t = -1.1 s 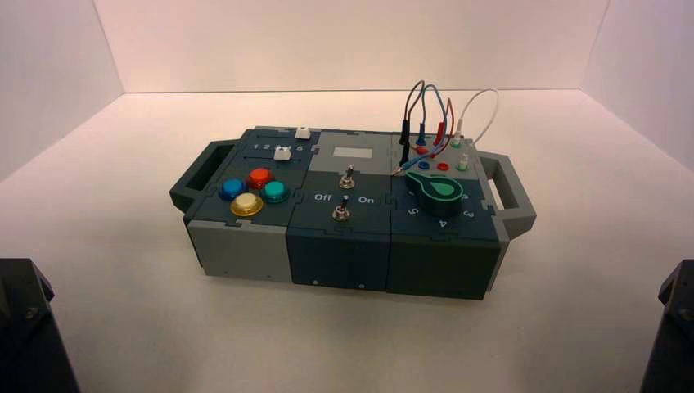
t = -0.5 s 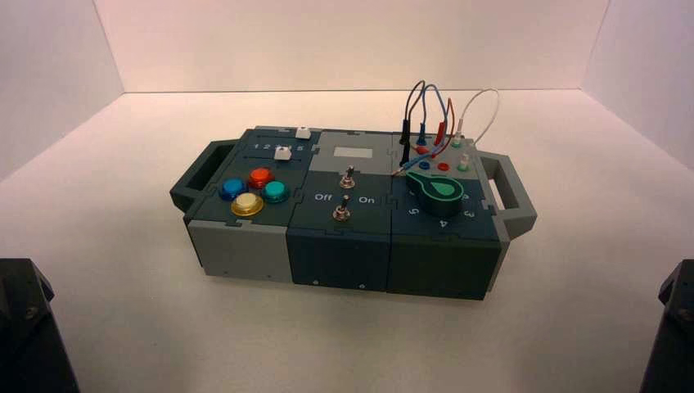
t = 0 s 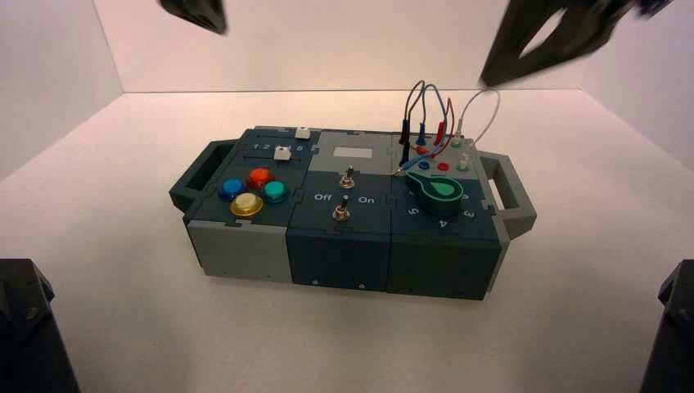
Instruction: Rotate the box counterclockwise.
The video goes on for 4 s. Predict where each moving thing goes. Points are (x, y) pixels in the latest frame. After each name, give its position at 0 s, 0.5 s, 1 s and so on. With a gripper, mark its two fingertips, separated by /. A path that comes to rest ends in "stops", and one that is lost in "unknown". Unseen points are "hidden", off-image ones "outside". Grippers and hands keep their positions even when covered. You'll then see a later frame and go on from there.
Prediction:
control box with buttons and wires: (351, 211) (351, 211) (351, 211) (351, 211) (344, 207) (334, 201) (325, 196) (335, 195) (365, 193)
robot's left gripper: (222, 27)/(222, 27) (276, 88)/(276, 88) (293, 124)/(294, 124) (292, 138)/(293, 138) (282, 143)/(282, 143) (278, 138)/(278, 138) (270, 143)/(271, 143) (280, 152)/(280, 152) (289, 157)/(290, 157)
robot's right gripper: (494, 92)/(495, 92) (448, 186)/(449, 186) (437, 238)/(438, 237) (450, 280)/(450, 280) (447, 270)/(447, 270) (485, 237)/(486, 237) (470, 207)/(471, 207) (464, 169)/(464, 169) (442, 132)/(442, 132)

